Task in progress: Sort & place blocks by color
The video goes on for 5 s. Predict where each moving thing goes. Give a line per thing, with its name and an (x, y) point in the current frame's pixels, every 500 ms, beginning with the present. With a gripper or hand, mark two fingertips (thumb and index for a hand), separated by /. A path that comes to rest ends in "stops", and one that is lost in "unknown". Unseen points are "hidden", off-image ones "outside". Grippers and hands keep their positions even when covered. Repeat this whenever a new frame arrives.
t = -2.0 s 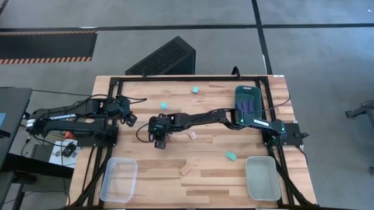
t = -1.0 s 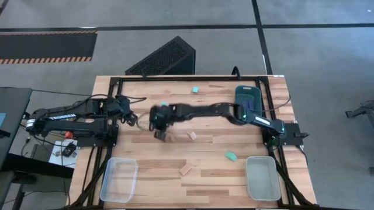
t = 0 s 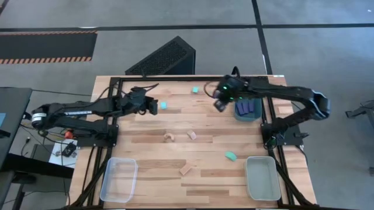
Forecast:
teal half-round block: (231, 156) (231, 156) (231, 156) (231, 156) (231, 156) (231, 156) hidden hidden (124, 139) (151, 129) (153, 129)
robot's left gripper: (155, 98)/(158, 100) (167, 97)/(170, 99) (168, 99)/(170, 101) (159, 93)/(162, 95) (161, 90)/(163, 92) (167, 90)/(169, 92) (167, 99)/(169, 103) (166, 104)/(168, 108) (171, 101)/(173, 105) (165, 99)/(167, 104) (149, 96)/(152, 101)
robot's right gripper: (218, 98)/(220, 96) (239, 107)/(245, 106) (224, 103)/(231, 100) (205, 92)/(207, 87) (210, 109)/(214, 107) (223, 132)/(226, 131) (231, 162)/(236, 158) (230, 161)/(235, 154) (218, 146)/(218, 146) (204, 135)/(205, 132) (168, 128)/(171, 119)

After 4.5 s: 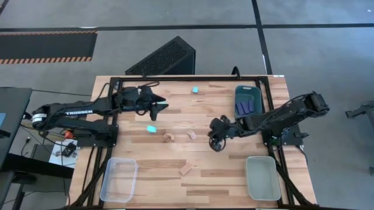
teal half-round block: (151, 129) (153, 129) (153, 129) hidden hidden hidden (166, 106) (176, 103) (191, 109) stops
robot's left gripper: (165, 100)/(168, 104) (150, 96)/(153, 101) (141, 102)/(145, 106) (138, 104)/(141, 109) (136, 101)/(140, 105) (150, 100)/(151, 106) (162, 98)/(163, 107) (167, 92)/(168, 99) (181, 101)/(182, 103) (189, 104)/(188, 110) (191, 105)/(193, 115)
robot's right gripper: (206, 136)/(207, 133) (170, 127)/(173, 119) (151, 132)/(152, 122) (151, 134)/(152, 125) (151, 126)/(151, 123) (166, 116)/(165, 112) (167, 110)/(166, 107) (176, 107)/(175, 104) (190, 114)/(190, 110) stops

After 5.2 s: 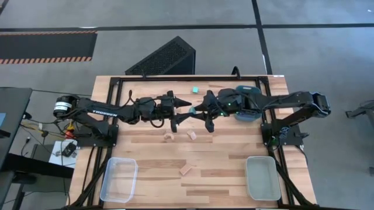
teal half-round block: (192, 111) (192, 111) (191, 110) (175, 113) hidden hidden hidden (121, 177) stops
robot's left gripper: (191, 103)/(193, 112) (192, 107)/(193, 112) (192, 109)/(192, 113) (178, 106)/(180, 109) (141, 130)/(143, 133) (126, 154)/(128, 157) (118, 162)/(121, 168) (119, 161)/(121, 168) (130, 146)/(135, 151) (140, 140)/(146, 143) (143, 141)/(149, 143)
robot's right gripper: (191, 116)/(191, 111) (190, 117)/(190, 112) (190, 120)/(190, 113) (194, 114)/(198, 107) (189, 108)/(193, 104) (192, 95)/(196, 93) (190, 89)/(195, 85) (193, 96)/(196, 92) (195, 90)/(196, 89) (199, 90)/(199, 90) (197, 79)/(197, 79)

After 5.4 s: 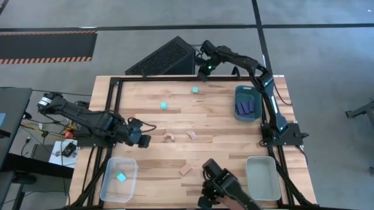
teal cube: (195, 90) (195, 90) (194, 91) hidden (196, 88) hidden (196, 85) hidden hidden hidden (198, 83)
human hand: (216, 199)/(222, 191) (216, 202)/(222, 193) (215, 205)/(222, 195) (215, 208)/(223, 197) outside (216, 201)/(217, 192) (218, 198)/(222, 189) (218, 199)/(221, 190) (219, 198)/(223, 189) stops
robot's left gripper: (142, 143)/(148, 145) (150, 137)/(156, 137) (154, 134)/(160, 134) (164, 139)/(169, 140) (166, 132)/(172, 133) (169, 125)/(175, 126) (169, 125)/(175, 125) (171, 128)/(176, 128) (170, 128)/(176, 128) (171, 123)/(176, 124) (170, 115)/(176, 116)
robot's right gripper: (195, 80)/(195, 80) (197, 88)/(197, 88) (194, 89)/(194, 89) (197, 93)/(197, 93) (198, 91)/(198, 91) (194, 82)/(194, 81) (196, 83)/(196, 83) (198, 90)/(198, 90) (198, 86)/(198, 86) (196, 85)/(196, 85) (201, 82)/(201, 82)

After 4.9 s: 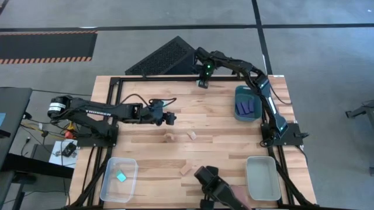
teal cube: (199, 83) (197, 84) (196, 84) (195, 89) (193, 91) (191, 93) (192, 96) (193, 100) (195, 103) stops
human hand: (220, 197)/(225, 187) (219, 198)/(223, 189) (217, 198)/(219, 190) (218, 199)/(221, 190) (218, 202)/(221, 193) (219, 204)/(221, 196) outside outside outside outside outside
robot's left gripper: (170, 117)/(176, 117) (170, 114)/(176, 115) (170, 112)/(175, 113) (169, 110)/(175, 110) (168, 106)/(174, 107) (167, 103)/(172, 104) (166, 104)/(172, 104) (165, 102)/(171, 103) (166, 104)/(171, 104) (167, 106)/(172, 106) (168, 110)/(173, 111)
robot's right gripper: (200, 81)/(200, 81) (200, 84)/(200, 84) (197, 85)/(197, 85) (198, 87)/(198, 87) (199, 89)/(199, 89) (192, 95)/(192, 95) (192, 96)/(192, 96) (192, 93)/(192, 93) (196, 104)/(196, 104) (191, 101)/(191, 101) (195, 104)/(195, 104)

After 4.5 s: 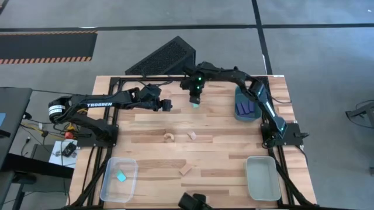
teal cube: (195, 104) (196, 104) hidden hidden (205, 103) (205, 103) (205, 102) (205, 102) (205, 101) (205, 103) (205, 99)
robot's left gripper: (167, 106)/(172, 106) (168, 110)/(173, 111) (168, 112)/(174, 113) (167, 108)/(173, 110) (165, 101)/(171, 105) (171, 101)/(175, 106) (171, 102)/(176, 107) (173, 97)/(177, 102) (169, 97)/(174, 102) (167, 98)/(172, 103) (186, 97)/(190, 101)
robot's right gripper: (191, 101)/(191, 101) (195, 104)/(195, 104) (204, 108)/(204, 108) (201, 89)/(201, 89) (203, 94)/(203, 92) (203, 107)/(206, 99) (203, 106)/(206, 100) (202, 106)/(204, 101) (201, 106)/(203, 100) (202, 108)/(204, 103) (202, 104)/(202, 99)

